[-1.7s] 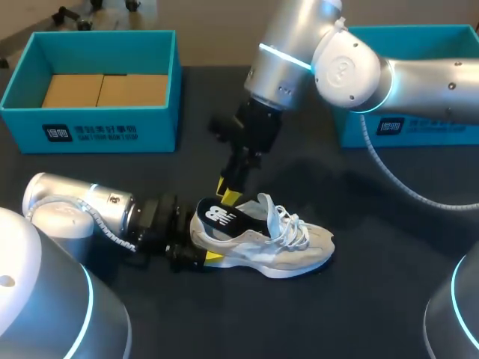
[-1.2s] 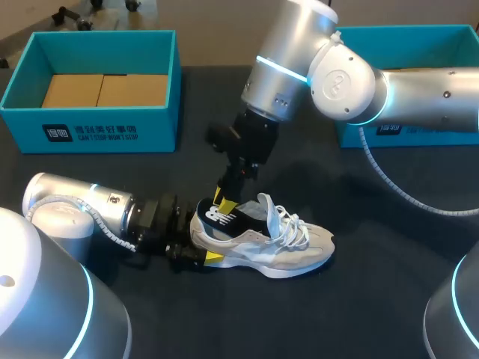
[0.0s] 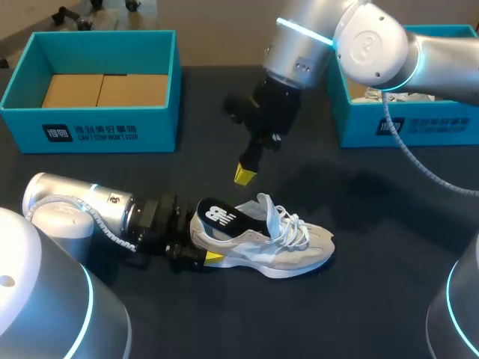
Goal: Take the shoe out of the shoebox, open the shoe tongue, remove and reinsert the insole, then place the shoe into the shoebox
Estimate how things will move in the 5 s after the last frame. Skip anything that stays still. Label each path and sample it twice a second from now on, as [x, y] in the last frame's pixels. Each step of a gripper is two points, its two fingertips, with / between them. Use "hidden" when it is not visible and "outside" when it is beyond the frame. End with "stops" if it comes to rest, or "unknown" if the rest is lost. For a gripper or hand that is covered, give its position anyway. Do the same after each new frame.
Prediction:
robot's right gripper: [240, 184]/[240, 184] [245, 183]/[241, 174] [234, 194]/[231, 187] [230, 203]/[227, 196] [226, 200]/[223, 195] [228, 198]/[224, 194] [226, 204]/[222, 200] [228, 207]/[224, 204] [227, 206]/[223, 204] [225, 209]/[223, 208] [224, 212]/[222, 211]

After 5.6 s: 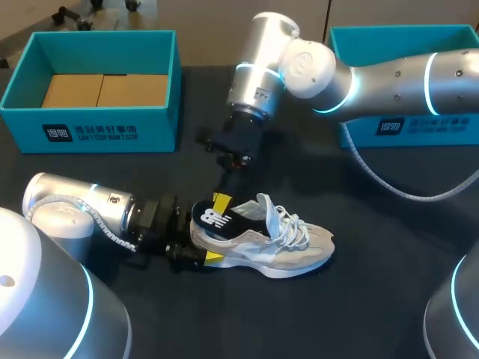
black insole: [242, 227] [235, 225] [235, 225] [235, 225] [235, 225] [235, 225] [235, 225] [235, 225] [235, 225] [229, 217] [226, 204]
robot's right gripper: [218, 213]/[218, 213] [208, 211]/[208, 211] [212, 209]/[208, 207] [218, 210]/[214, 209] [223, 212]/[218, 211] [223, 215]/[218, 214] [222, 219]/[217, 218] [222, 224]/[217, 223] [219, 225]/[218, 224] [210, 214]/[209, 213] [204, 191]/[204, 191]

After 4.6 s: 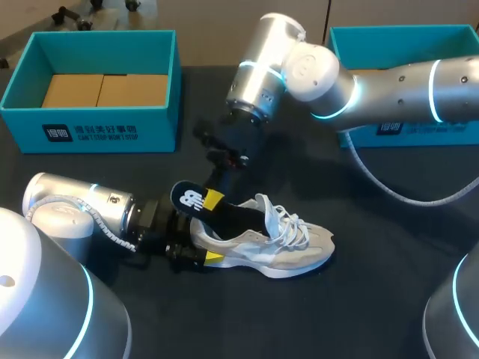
black insole: [228, 215] [225, 201] [220, 188] [212, 166] [215, 141] [230, 129] [245, 118] [272, 115] [278, 112] [303, 118] [323, 117]
robot's right gripper: [207, 209]/[206, 209] [204, 187]/[203, 187] [204, 181]/[204, 181] [186, 147]/[185, 146] [194, 122]/[193, 121] [210, 114]/[209, 114] [226, 92]/[226, 92] [261, 91]/[261, 90] [268, 84]/[267, 83] [293, 85]/[293, 84] [315, 81]/[315, 81]

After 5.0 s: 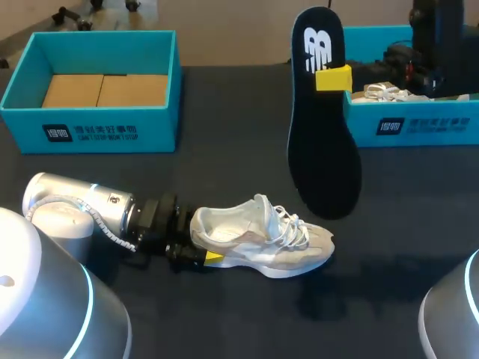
robot's left gripper: [228, 228]/[223, 257] [228, 228]/[223, 257] [228, 228]/[223, 257] [224, 225]/[217, 256] [212, 224]/[202, 255] [194, 215]/[181, 247] [188, 209]/[171, 241] [194, 204]/[183, 237] [195, 207]/[186, 243] [206, 197]/[199, 234] [228, 182]/[221, 219]

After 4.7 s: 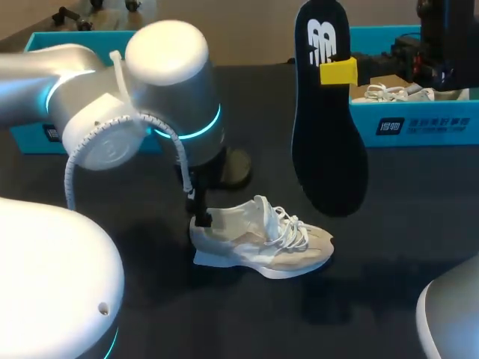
white and beige sneaker: [260, 241] [260, 241] [260, 241] [260, 241] [260, 241] [263, 234] [248, 235] [233, 236] [222, 239] [225, 249] [235, 259]
robot's left gripper: [214, 188]/[207, 225] [239, 185]/[232, 221] [248, 194]/[246, 224] [245, 205]/[245, 224] [245, 215]/[245, 217] [249, 207]/[248, 210] [246, 206]/[245, 209] [233, 205]/[231, 207] [227, 204]/[224, 205] [234, 214]/[231, 214] [251, 224]/[248, 225]

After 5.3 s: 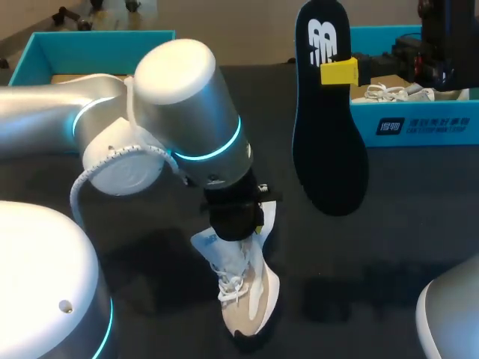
white and beige sneaker: [242, 265] [239, 268] [235, 269] [242, 274] [248, 276] stops
robot's left gripper: [256, 230]/[253, 231] [252, 234]/[250, 235] [247, 237]/[244, 238] [255, 241]/[252, 241] [263, 243]/[260, 243] [278, 241]/[262, 243] [295, 213]/[255, 223] [288, 170]/[252, 189] [262, 124]/[239, 154] [240, 96]/[229, 131] [235, 94]/[226, 130]

